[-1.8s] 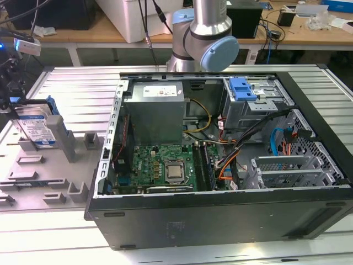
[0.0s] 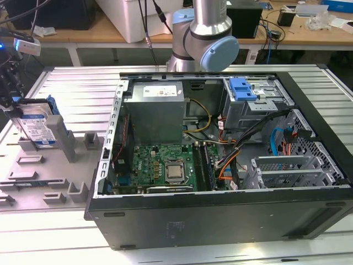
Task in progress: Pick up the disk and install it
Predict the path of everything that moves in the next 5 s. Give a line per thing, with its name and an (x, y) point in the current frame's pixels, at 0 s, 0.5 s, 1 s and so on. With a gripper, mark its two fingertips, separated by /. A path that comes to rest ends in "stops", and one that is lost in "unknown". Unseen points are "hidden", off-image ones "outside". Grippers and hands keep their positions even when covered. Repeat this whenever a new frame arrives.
hard disk in blue caddy: (40, 123) (39, 123) (39, 122) (38, 121) (36, 118) (35, 116) (33, 113) (31, 110) (29, 107) (27, 104) (26, 102)
gripper: (20, 110)/(14, 117) (20, 110)/(14, 117) (19, 109)/(14, 117) (18, 107)/(13, 115) (16, 105)/(11, 112) (14, 101)/(9, 109) (12, 98)/(6, 105) (10, 94)/(4, 102) (7, 90)/(1, 98) (5, 87)/outside (3, 84)/outside

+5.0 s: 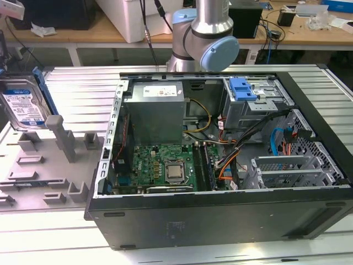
hard disk in blue caddy: (26, 102) (24, 98) (22, 95) (20, 92) (19, 89) (16, 85) (14, 80) (13, 77) (12, 76) (11, 75) (10, 72)
gripper: (3, 84)/outside (1, 80)/outside outside outside outside outside outside outside outside outside outside

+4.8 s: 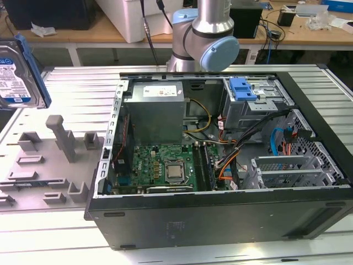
hard disk in blue caddy: (10, 74) (9, 70) (7, 66) (5, 63) (3, 59) (3, 57) (3, 57) (4, 56) (7, 55) (10, 54) (12, 53)

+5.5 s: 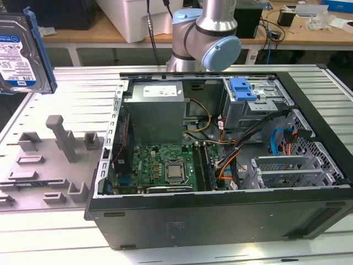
hard disk in blue caddy: (15, 53) (20, 53) (23, 53) (26, 53) (28, 53) (31, 53) (35, 54) (41, 54) (48, 54) (58, 54) (67, 54)
gripper: outside outside outside (1, 31)/outside (1, 31)/outside (4, 31)/outside (8, 31)/(2, 37) (17, 31)/(10, 36) (24, 30)/(18, 36) (35, 30)/(29, 36) (48, 31)/(43, 36)

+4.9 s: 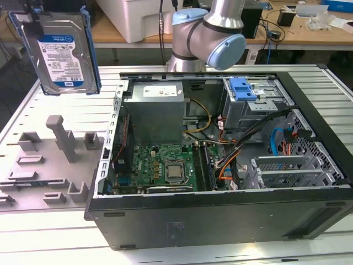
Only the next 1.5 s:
hard disk in blue caddy: (65, 54) (76, 54) (88, 54) (101, 54)
gripper: (44, 31)/(39, 36) (57, 31)/(53, 37) (71, 31)/(67, 36) (85, 31)/(82, 37)

